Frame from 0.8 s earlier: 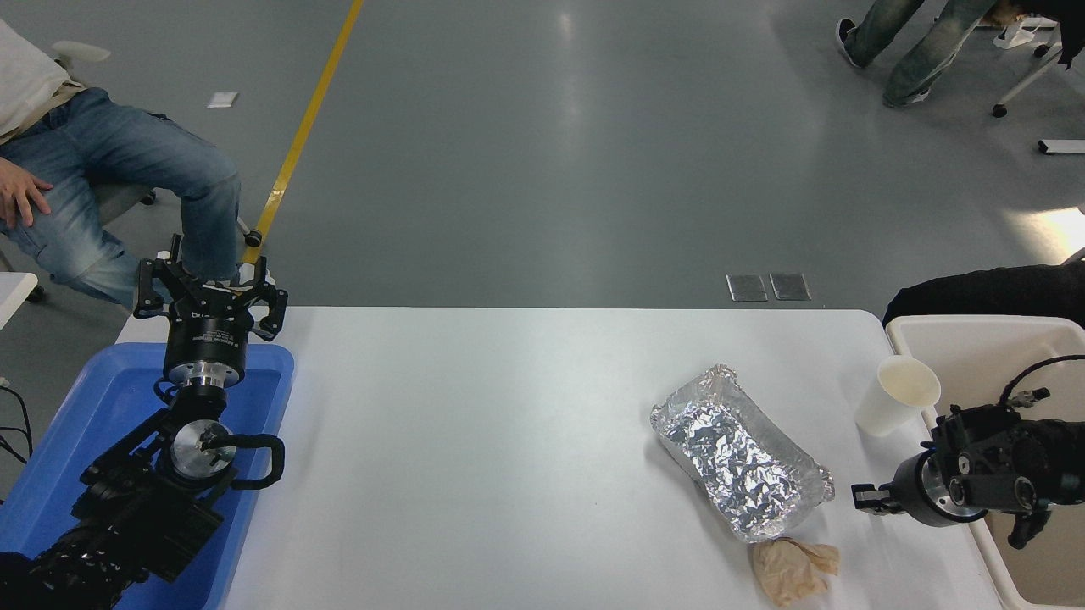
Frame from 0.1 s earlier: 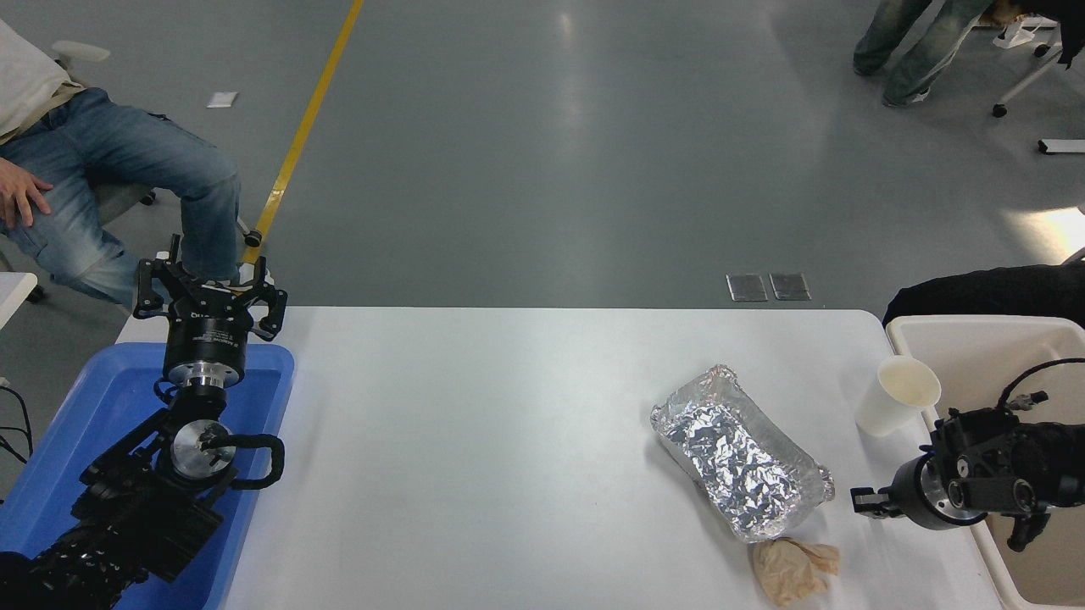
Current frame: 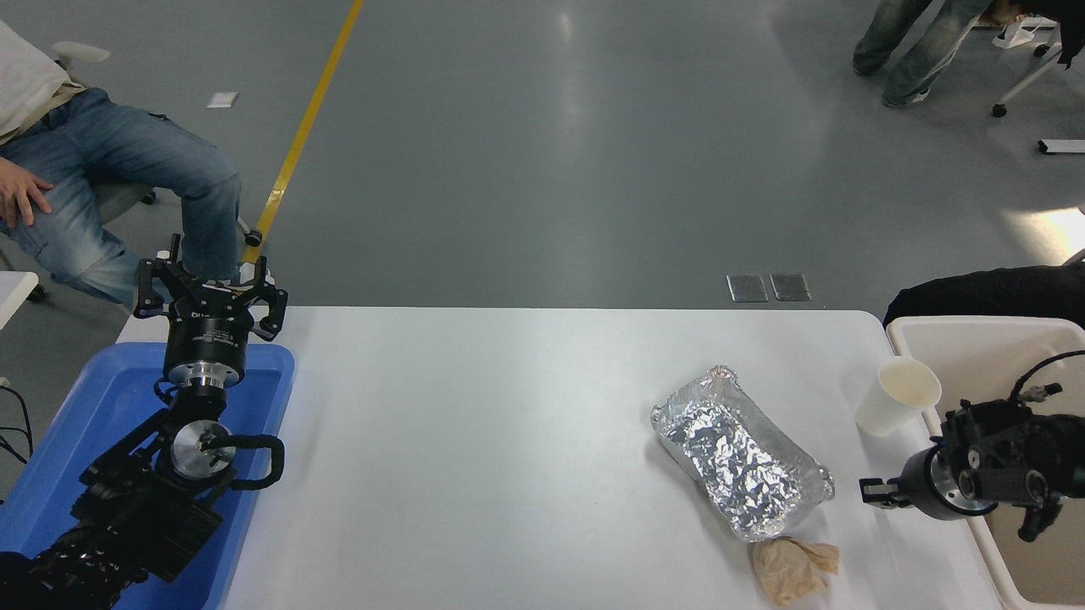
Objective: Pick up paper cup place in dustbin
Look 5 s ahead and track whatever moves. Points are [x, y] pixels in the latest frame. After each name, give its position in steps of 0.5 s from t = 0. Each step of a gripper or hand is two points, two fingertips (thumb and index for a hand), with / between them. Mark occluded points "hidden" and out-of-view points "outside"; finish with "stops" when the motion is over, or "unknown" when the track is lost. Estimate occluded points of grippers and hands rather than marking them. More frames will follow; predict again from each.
human hand on the left: [53, 186]/[49, 212] [53, 186]/[49, 212] [53, 186]/[49, 212] [53, 186]/[49, 212] [53, 186]/[49, 212] [53, 186]/[50, 212] [37, 178]/[39, 200] [38, 192]/[38, 211] [38, 217]/[38, 239] [29, 231]/[29, 257] [33, 231]/[35, 257]
human hand on the right: outside outside outside outside outside outside [171, 88]/[185, 91] [160, 96]/[175, 104] [144, 125]/[158, 134] [138, 150]/[153, 156] [147, 151]/[168, 155]
robot's right gripper: [886, 506]/[886, 506] [953, 414]/[953, 414] [929, 343]/[984, 343] [854, 327]/[950, 330] [800, 362]/[892, 366] [768, 375]/[851, 371] [861, 353]/[939, 340] [907, 358]/[984, 354] [921, 374]/[976, 377] [931, 393]/[931, 393] [918, 381]/[918, 381]

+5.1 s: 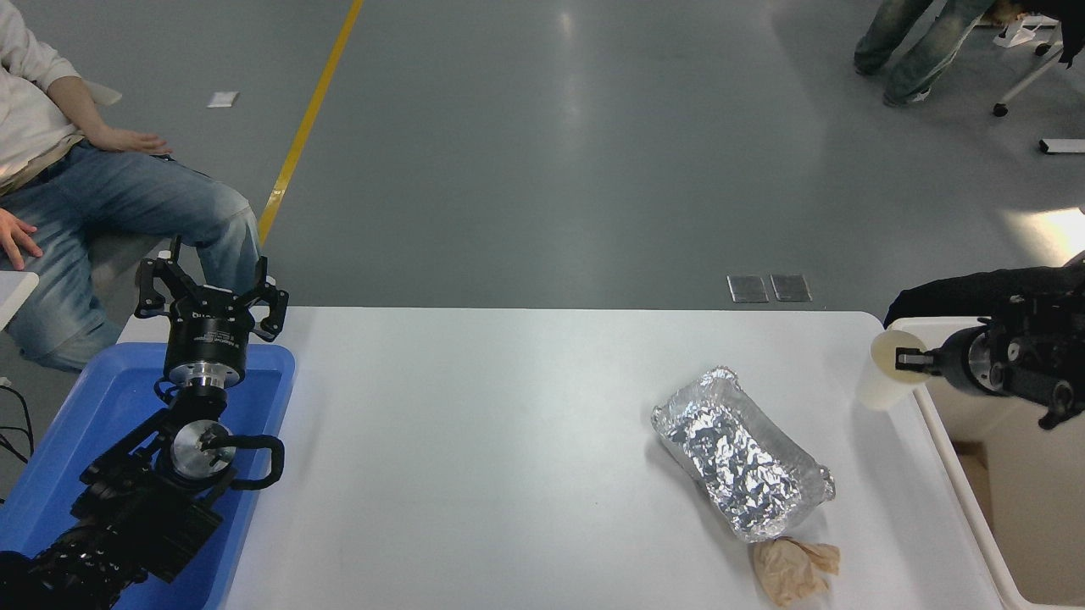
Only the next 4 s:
white paper cup: [892, 369] [934, 309] [958, 259] [1059, 276] [1048, 368] [1021, 426] hidden hidden hidden
robot's right gripper: [920, 369]/[920, 369] [973, 293]/[973, 293] [983, 248]/[983, 248] outside outside [1037, 435]/[1076, 453] [1020, 417]/outside [990, 276]/[1077, 287] [811, 335]/[895, 339]

